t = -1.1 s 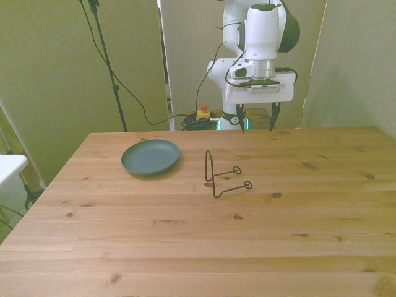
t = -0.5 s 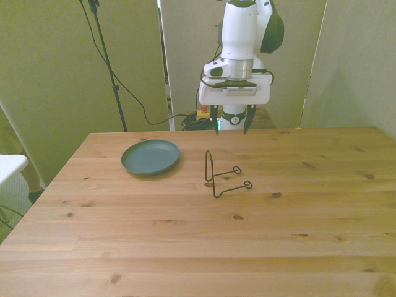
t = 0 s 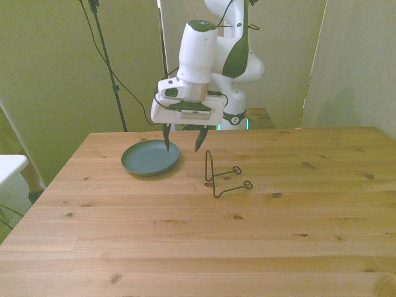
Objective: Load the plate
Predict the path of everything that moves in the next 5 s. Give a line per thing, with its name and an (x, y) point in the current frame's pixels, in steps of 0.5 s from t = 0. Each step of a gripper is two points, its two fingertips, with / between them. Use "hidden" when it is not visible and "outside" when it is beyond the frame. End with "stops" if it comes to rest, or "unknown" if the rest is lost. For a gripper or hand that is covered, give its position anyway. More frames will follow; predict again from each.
teal plate: (150, 157) (150, 157) (150, 157) (150, 157) (150, 157) (150, 157) (150, 157) (153, 156) (165, 153) (171, 145) (180, 127)
robot gripper: (168, 152)/(196, 153) (144, 161)/(171, 158) (126, 171)/(154, 163) (136, 184)/(159, 170) (137, 184)/(157, 167) (137, 184)/(155, 168) (137, 184)/(151, 171) (143, 177)/(149, 170) (150, 170)/(153, 167) (151, 150)/(153, 148) (157, 121)/(159, 119)

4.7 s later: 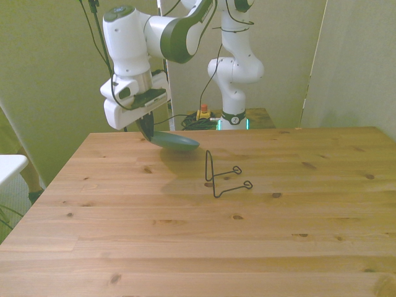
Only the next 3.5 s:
teal plate: (171, 140) (187, 118) (212, 102) (221, 117) (230, 131) (229, 146) (231, 156) (236, 157)
robot gripper: (150, 142)/(152, 139) (161, 108)/(164, 106) (183, 82)/(186, 81) (195, 94)/(198, 93) (207, 105)/(210, 104) (209, 118)/(212, 117) (212, 129)/(215, 128) (217, 132)/(220, 131)

